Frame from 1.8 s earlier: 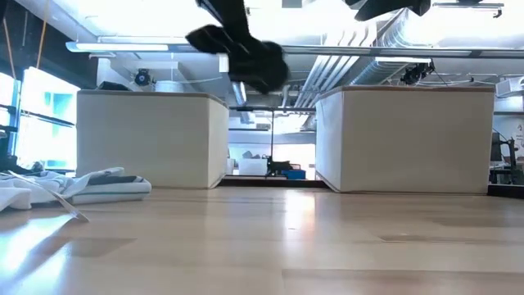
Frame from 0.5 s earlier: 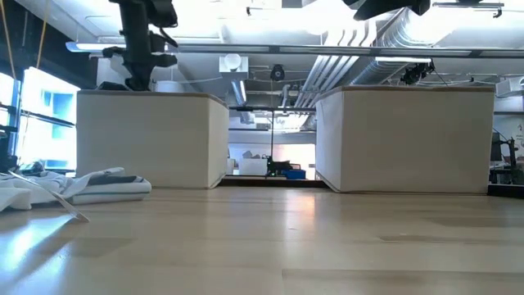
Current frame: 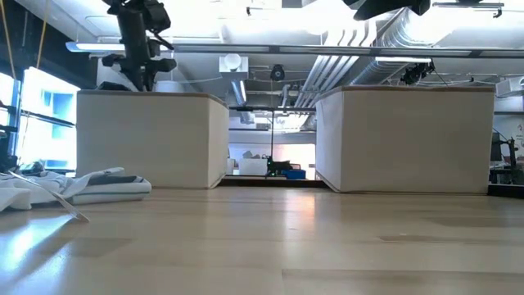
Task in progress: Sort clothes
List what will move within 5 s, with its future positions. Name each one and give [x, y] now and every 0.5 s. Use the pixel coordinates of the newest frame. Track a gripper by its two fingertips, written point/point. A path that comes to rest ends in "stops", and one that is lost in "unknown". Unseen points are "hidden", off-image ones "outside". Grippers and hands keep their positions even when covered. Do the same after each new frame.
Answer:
long white sock: [86, 178] [86, 178] [86, 178] [86, 178] [86, 178] [86, 178] [87, 177] [143, 149] [237, 99] [307, 58] [333, 39]
striped white sock with black heel: [43, 183] [43, 183] [43, 183] [43, 183] [43, 183] [43, 183] [43, 183] [49, 183] [56, 184] stops
striped white sock with black heel: [110, 189] [110, 189] [110, 189] [110, 189] [110, 189] [110, 189] [110, 189] [118, 190] [125, 190] stops
robot's left gripper: [143, 92]/[150, 93] [153, 67]/[163, 66] [161, 31]/[164, 28] [123, 72]/[125, 72] [96, 115]/[106, 120] [70, 168]/[80, 177] [73, 192]/[76, 194] [156, 140]/[156, 140] [266, 15]/[266, 15] outside outside
robot's right gripper: [348, 6]/[355, 21] [348, 6]/[355, 21] [346, 7]/[353, 20] [345, 6]/[353, 20] [357, 8]/[363, 22] [363, 9]/[368, 22] [363, 10]/[369, 23] [369, 34]/[370, 42] [334, 47]/[336, 67] outside outside

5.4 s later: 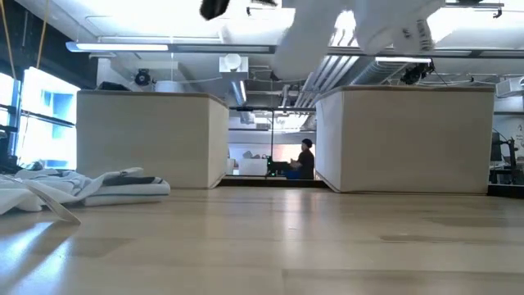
long white sock: [30, 178] [30, 178] [30, 178] [30, 178] [30, 178] [30, 178] [30, 178] [30, 178] [30, 178] [50, 108] [211, 70]
striped white sock with black heel: [56, 184] [56, 184] [56, 184] [56, 184] [56, 184] [56, 184] [56, 184] [56, 184] [56, 184] [48, 171] [50, 182]
robot's left gripper: [277, 6]/outside [255, 17]/outside [187, 33]/[199, 19] [177, 27]/[191, 12] [175, 29]/[190, 13] [136, 30]/[152, 16] outside outside outside [35, 79]/[35, 78] outside
robot's right gripper: outside outside [375, 95]/[375, 95] [371, 157]/[377, 157] [374, 151]/[383, 151] [360, 76]/[367, 84] [358, 0]/[356, 19] outside/[357, 8] outside/[355, 4] outside outside

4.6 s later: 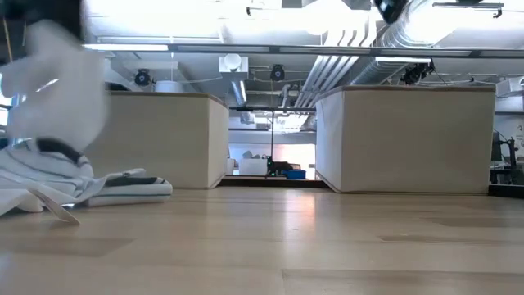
long white sock: [56, 90] [250, 66] [261, 43] [256, 48] [350, 33] hidden hidden hidden hidden hidden hidden
striped white sock with black heel: [46, 168] [51, 185] stops
robot's left gripper: [82, 50]/[82, 50] outside outside outside [185, 5]/outside [182, 11]/outside [179, 8]/outside [181, 11]/outside [173, 14]/[181, 1] [79, 72]/[90, 64] outside
robot's right gripper: outside outside outside outside outside [368, 49]/[368, 48] [388, 146]/[389, 146] [392, 154]/[400, 153] [367, 91]/[376, 94] [355, 36]/[360, 48] [341, 40]/[345, 56]

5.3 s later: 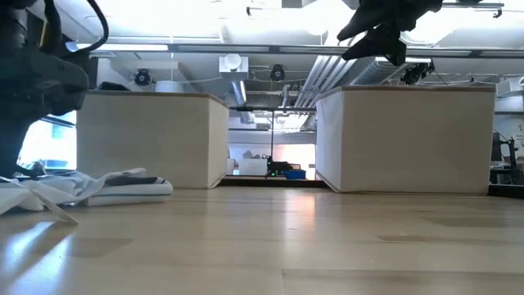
striped white sock with black heel: [51, 185] [121, 126] [191, 66] [248, 28] [285, 22] [337, 28] [382, 43] hidden hidden hidden hidden
robot's left gripper: outside [103, 77]/[103, 77] outside outside outside [170, 40]/[181, 24] [170, 44]/[182, 29] [169, 44]/[180, 29] [167, 46]/[178, 31] [168, 46]/[179, 32] [148, 79]/[159, 67]
robot's right gripper: [340, 41]/[344, 58] outside/[328, 2] outside outside/[237, 10] [250, 24]/[250, 25] [356, 5]/[356, 5] [374, 83]/[374, 83] [369, 151]/[369, 151] [376, 173]/[378, 173] [372, 122]/[379, 124] [357, 33]/[362, 40]

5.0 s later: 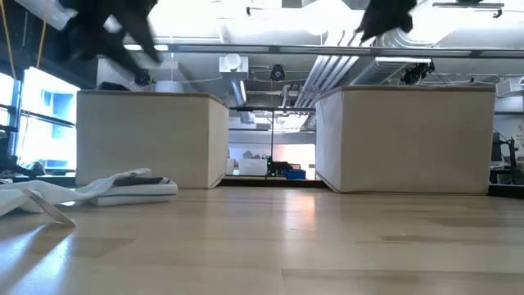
striped white sock with black heel: [133, 191] [134, 191] [162, 155] [207, 95] [255, 46] [311, 38] [368, 31] hidden hidden hidden hidden
white sock with paper tag: [59, 194] [59, 194] [62, 195] [68, 197] [72, 198] stops
robot's left gripper: [148, 79]/[159, 67] [88, 174]/[107, 169] [132, 177]/[134, 177] [219, 56]/[219, 56] [239, 11]/[239, 11] [236, 18]/[239, 14] [208, 46]/[215, 38] stops
robot's right gripper: [357, 33]/[362, 40] [341, 11]/[344, 20] [318, 7]/[322, 18] [313, 27]/[314, 37] [250, 27]/[258, 49] [256, 30]/[256, 31] [359, 12]/[359, 12] [397, 84]/[397, 84] [397, 151]/[397, 151] [392, 160]/[397, 159] [386, 103]/[395, 105]

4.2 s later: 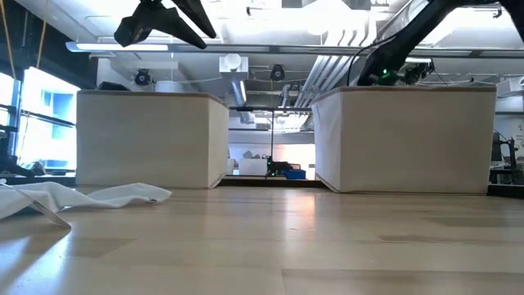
white sock with paper tag: [72, 198] [72, 198] [72, 198] [72, 198] [76, 198] [80, 197] [145, 116] [216, 66] [226, 69] [302, 68] [377, 51]
robot's left gripper: [207, 47]/[214, 39] [206, 48]/[213, 39] [198, 40]/[203, 31] [64, 52]/[62, 42] [81, 155]/[81, 146] [97, 206]/[96, 206] [189, 46]/[189, 45] [241, 3]/[241, 3] outside [219, 16]/[227, 2] [175, 75]/[186, 66]
robot's right gripper: [397, 165]/[397, 165] [391, 142]/[399, 141] [371, 68]/[378, 73] outside/[351, 12] [322, 15]/[325, 27] [314, 7]/[318, 20] outside outside/[249, 18] [230, 17]/[235, 34] [282, 42]/[282, 42] [381, 26]/[381, 26]

